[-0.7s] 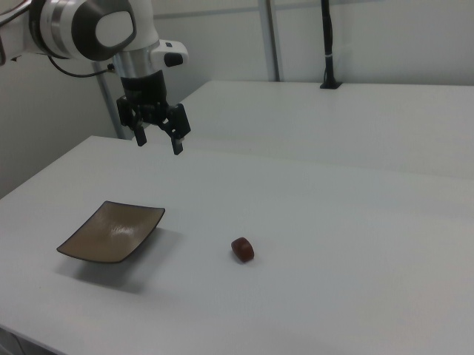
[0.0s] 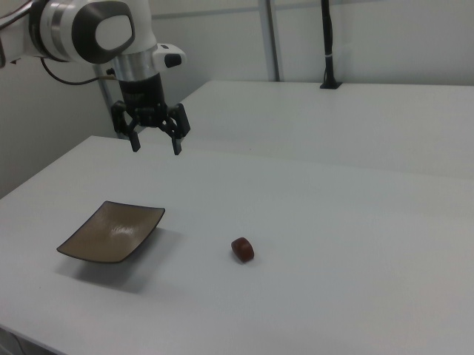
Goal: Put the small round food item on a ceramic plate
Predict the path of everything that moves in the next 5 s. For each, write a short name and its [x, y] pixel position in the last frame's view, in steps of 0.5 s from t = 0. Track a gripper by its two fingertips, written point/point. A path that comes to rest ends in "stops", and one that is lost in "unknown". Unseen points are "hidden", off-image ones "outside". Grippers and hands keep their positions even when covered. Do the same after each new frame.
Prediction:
small round reddish-brown food item: [243, 250] [243, 250] [243, 250] [243, 250] [243, 250] [243, 250] [243, 250] [231, 233] [219, 215] [197, 198] [154, 180]
gripper: [177, 153]/[139, 151] [198, 160]/[157, 166] [229, 172]/[189, 180] [243, 193]/[206, 201] [252, 217]/[216, 226] [256, 234]/[221, 243] [256, 243]/[226, 253] [247, 250]/[238, 252] [238, 236]/[231, 238] [203, 192]/[195, 194] [155, 173]/[145, 174]

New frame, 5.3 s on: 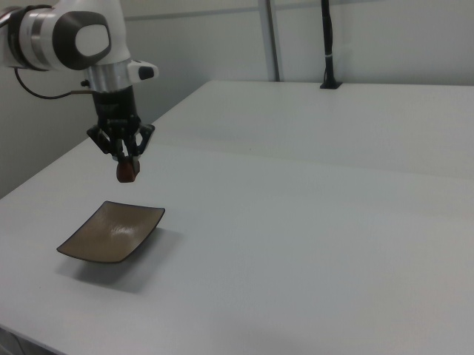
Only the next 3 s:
small round reddish-brown food item: [128, 169] [121, 192] [114, 215] [117, 231] [120, 236] stops
gripper: [136, 171]/[127, 171] [122, 190]/[115, 189] [118, 217]/[110, 216] [125, 232]/[117, 231] [130, 237]/[114, 234] [135, 221]/[107, 216] [135, 172]/[106, 166]

